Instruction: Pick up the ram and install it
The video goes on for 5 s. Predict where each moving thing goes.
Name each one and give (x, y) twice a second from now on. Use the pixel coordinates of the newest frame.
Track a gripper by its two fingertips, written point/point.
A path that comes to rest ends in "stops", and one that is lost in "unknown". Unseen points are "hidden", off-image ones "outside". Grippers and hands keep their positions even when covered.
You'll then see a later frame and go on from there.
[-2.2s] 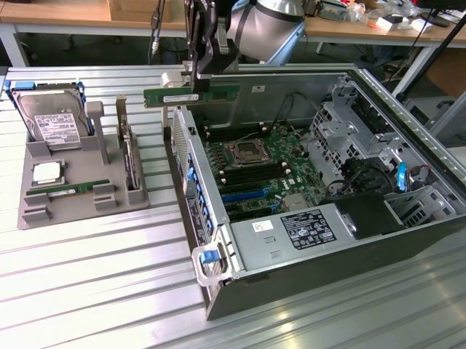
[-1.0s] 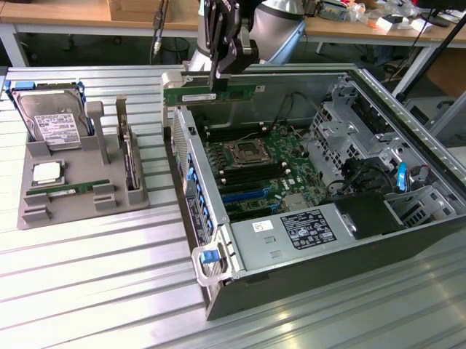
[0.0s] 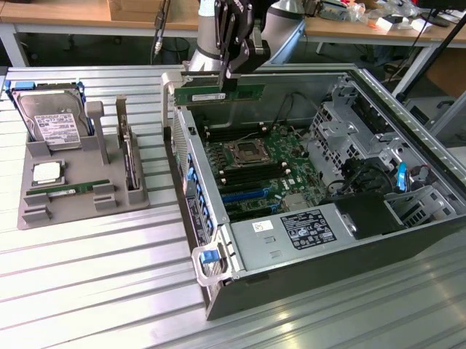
green RAM stick: (219, 95) (226, 94) (232, 94) (238, 94) (246, 94) (250, 93) (256, 93) (261, 93) (268, 93) (275, 93) (281, 92)
gripper: (227, 88)/(227, 89) (232, 88)/(233, 89) (239, 88)/(239, 89) (246, 88)/(246, 88) (253, 87)/(253, 88) (258, 87)/(258, 88) (263, 87)/(264, 88) (268, 87)/(268, 88) (274, 87)/(275, 87) (282, 86)/(282, 87) (289, 86)/(290, 87)

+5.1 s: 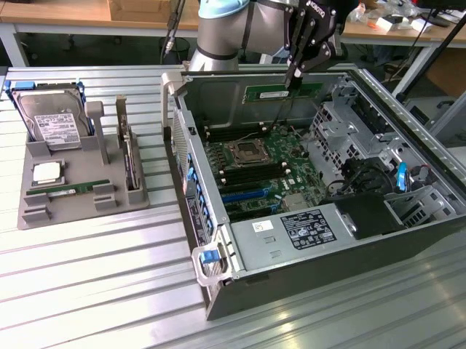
green RAM stick: (282, 92) (288, 92) (293, 92) (300, 92) (305, 91) (309, 91) (309, 91) (309, 92) (308, 94) (307, 96) (306, 97)
gripper: (290, 86)/(291, 87) (295, 86)/(296, 86) (300, 86)/(300, 86) (307, 85)/(308, 86) (313, 85)/(313, 86) (316, 85)/(317, 85) (316, 85)/(317, 85) (316, 85)/(317, 86) (315, 87)/(316, 88) (314, 89)/(315, 90) (313, 91)/(314, 92)

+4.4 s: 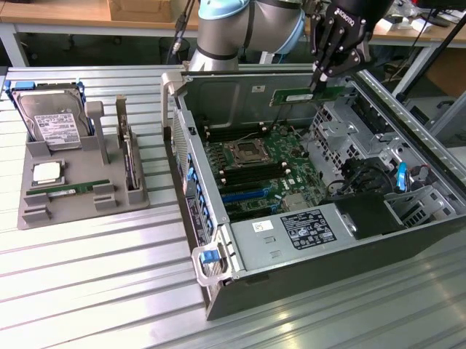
green RAM stick: (307, 95) (306, 97) (306, 99) (305, 100) (304, 102) (303, 103) (303, 105) (302, 106) (301, 107) stops
gripper: (314, 89)/(315, 90) (314, 91)/(314, 92) (313, 93)/(313, 94) (312, 95)/(312, 95) (311, 96)/(312, 97) (311, 97)/(311, 98) (310, 99)/(310, 100) (309, 100)/(310, 101) (309, 102)/(309, 102) stops

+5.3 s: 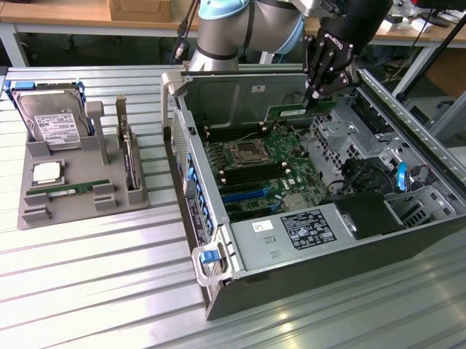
green RAM stick: (300, 111) (299, 112) (299, 113) (299, 114) (299, 115) (298, 116) (298, 117) (297, 119) (296, 120) stops
gripper: (307, 105)/(308, 105) (307, 106)/(307, 106) (306, 107)/(307, 108) (306, 108)/(306, 109) (305, 110)/(306, 110) (305, 111)/(305, 112) (304, 112)/(305, 113) (304, 113)/(304, 114) (303, 115)/(303, 115) stops

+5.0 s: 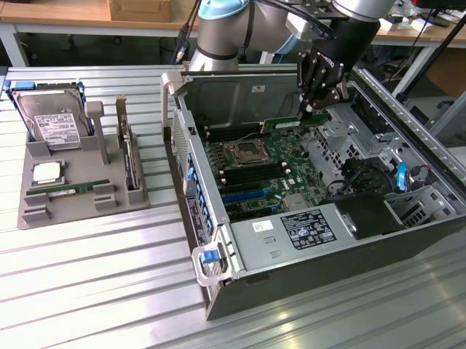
green RAM stick: (295, 122) (295, 123) (294, 124) (293, 125) (292, 127) (292, 129) (292, 130) (291, 131) (290, 132) stops
gripper: (302, 117)/(302, 118) (301, 118)/(302, 119) (301, 119)/(301, 120) (300, 121)/(301, 121) (299, 122)/(300, 123) (299, 124)/(299, 125) (298, 125)/(299, 126) (297, 127)/(298, 127) (297, 128)/(297, 129) stops

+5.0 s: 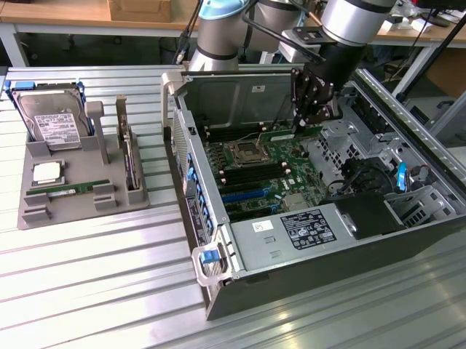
green RAM stick: (289, 135) (289, 136) (288, 137) (288, 138) (287, 139) (287, 141) (286, 142) (285, 143) stops
gripper: (296, 131)/(296, 131) (295, 131)/(296, 132) (295, 133)/(295, 133) (294, 134)/(295, 134) (294, 135)/(294, 136) (293, 136)/(294, 137) (293, 137)/(293, 138) (292, 139)/(292, 139) stops

